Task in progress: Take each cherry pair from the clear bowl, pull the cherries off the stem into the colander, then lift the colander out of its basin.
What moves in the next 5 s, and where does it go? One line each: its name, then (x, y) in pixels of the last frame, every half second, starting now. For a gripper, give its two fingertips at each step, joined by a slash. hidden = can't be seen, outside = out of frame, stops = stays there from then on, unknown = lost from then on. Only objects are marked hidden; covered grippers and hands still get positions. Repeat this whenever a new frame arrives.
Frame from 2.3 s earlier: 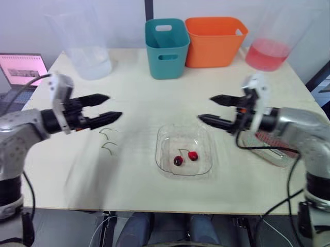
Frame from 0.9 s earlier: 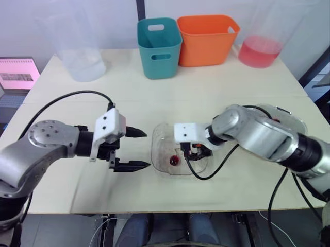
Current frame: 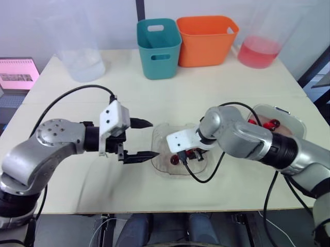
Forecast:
dark red cherry: (175, 161) (177, 161) (178, 162) (178, 162) (178, 162) (177, 162) (175, 162) (179, 164) (182, 164) (182, 162) (178, 157)
left gripper: (153, 125)/(159, 153) (152, 121)/(158, 149) (150, 117)/(156, 144) (158, 120)/(164, 148) (160, 123)/(167, 150) (157, 127)/(164, 154) (154, 130)/(160, 157) (152, 134)/(157, 161) (150, 136)/(155, 164) (149, 137)/(153, 164) (148, 136)/(152, 164)
right gripper: (186, 149)/(187, 157) (186, 129)/(185, 144) (186, 108)/(183, 131) (190, 136)/(186, 159) (188, 143)/(181, 163) (189, 146)/(186, 161) (190, 150)/(190, 159) (188, 151)/(188, 160) (186, 151)/(186, 161) (185, 153)/(185, 161) (183, 151)/(183, 159)

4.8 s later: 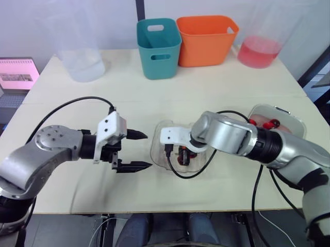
bright red cherry: (193, 154) (186, 148) (181, 152) (180, 154) (180, 154) (192, 132) (183, 115) (177, 106) stops
dark red cherry: (182, 160) (174, 150) (167, 158) (167, 162) (168, 164) (178, 138) (167, 122) (159, 112) stops
green forked cherry stem: (184, 151) (177, 142) (171, 147) (171, 150) (171, 151) (182, 127) (173, 109) (168, 98) stops
left gripper: (148, 137)/(152, 164) (148, 134)/(152, 162) (146, 136)/(150, 164) (146, 138)/(150, 165) (146, 138)/(150, 166) (141, 123)/(146, 148) (157, 100)/(163, 121) (169, 88)/(172, 100) (171, 91)/(172, 94) (170, 89)/(173, 95) (169, 88)/(173, 96)
right gripper: (185, 153)/(185, 161) (178, 146)/(178, 153) (184, 135)/(180, 149) (184, 141)/(181, 153) (181, 150)/(181, 158) (191, 129)/(190, 135) (183, 112)/(179, 119) (177, 102)/(172, 110) stops

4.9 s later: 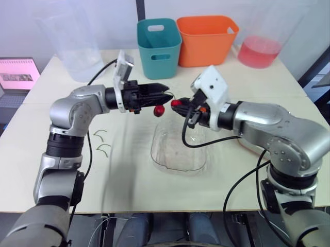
bright red cherry: (176, 104) (177, 105) (179, 107) (180, 111) (182, 116) (217, 112) (271, 123) (260, 131) (262, 129) hidden hidden
dark red cherry: (159, 111) (158, 110) (158, 109) (159, 105) (160, 101) (162, 107) (167, 113) (163, 108) (165, 101) (165, 102) (165, 104)
green forked cherry stem: (168, 96) (169, 96) (170, 96) (172, 93) (173, 90) (175, 97) (180, 104) (176, 99) (179, 90) stops
left gripper: (169, 88)/(173, 96) (171, 90)/(173, 96) (172, 93)/(174, 95) (174, 89)/(175, 91) (175, 85)/(176, 86) (177, 92)/(178, 94) (183, 100)/(184, 102) (178, 95)/(179, 96) (180, 83)/(181, 85) (180, 85)/(181, 87) (180, 86)/(181, 88)
right gripper: (176, 100)/(171, 108) (176, 101)/(169, 111) (177, 102)/(166, 115) (176, 108)/(168, 117) (175, 114)/(171, 119) (211, 109)/(206, 114) (269, 118)/(259, 124) (254, 94)/(236, 105) (169, 106)/(157, 119) (163, 104)/(155, 113) (158, 102)/(153, 107)

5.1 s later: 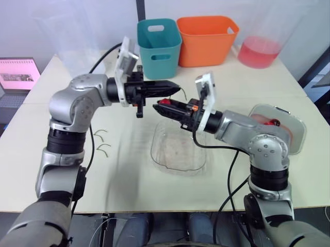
dark red cherry: (164, 104) (167, 116) (215, 113) (255, 117) (269, 135) hidden hidden hidden (272, 135) stops
green forked cherry stem: (178, 92) (177, 93) (174, 96) (172, 99) (171, 102) (132, 125) (101, 145) (99, 151) (100, 151) (100, 151) hidden
left gripper: (179, 86)/(180, 89) (180, 86)/(181, 88) (177, 88)/(178, 90) (174, 92)/(175, 94) (175, 96)/(176, 98) (135, 118)/(136, 119) (100, 134)/(105, 136) (99, 120)/(113, 127) (111, 97)/(126, 112) (103, 106)/(118, 120) (153, 126)/(156, 158)
right gripper: (157, 101)/(153, 105) (161, 114)/(157, 120) (209, 111)/(203, 115) (256, 102)/(243, 109) (282, 98)/(259, 110) (213, 113)/(201, 134) (161, 122)/(156, 150) (211, 111)/(201, 131) (306, 105)/(286, 111) (329, 119)/(308, 131) (287, 132)/(277, 149)

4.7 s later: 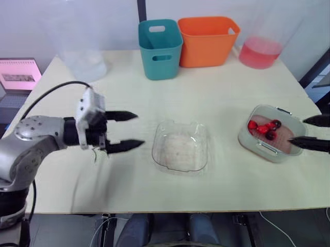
bright red cherry: (263, 130) (263, 130) (263, 130) (264, 130) (266, 126) (268, 118) (270, 116) (272, 98) (216, 93) (203, 105) (203, 109)
dark red cherry: (272, 135) (272, 135) (272, 135) (272, 136) (275, 132) (278, 123) (280, 122) (283, 105) (226, 99) (212, 111) (213, 113)
grey-green colander: (272, 133) (272, 133) (272, 133) (274, 132) (277, 127) (280, 118) (281, 116) (284, 95) (225, 87) (209, 101) (210, 105)
left gripper: (138, 116)/(144, 142) (163, 133)/(164, 168) (166, 135)/(167, 171) (163, 130)/(164, 163) (159, 125)/(161, 156) (156, 122)/(158, 153) (156, 122)/(157, 152) (150, 114)/(154, 142) (138, 104)/(144, 128) (134, 111)/(140, 134) (133, 104)/(140, 127)
right gripper: (303, 121)/(288, 140) (276, 140)/(270, 154) (266, 142)/(261, 152) (269, 144)/(266, 150) (273, 142)/(270, 145) (276, 134)/(274, 138) (279, 134)/(277, 137) (280, 115)/(278, 119) (226, 106)/(224, 109) (211, 114)/(209, 118) (213, 101)/(213, 115)

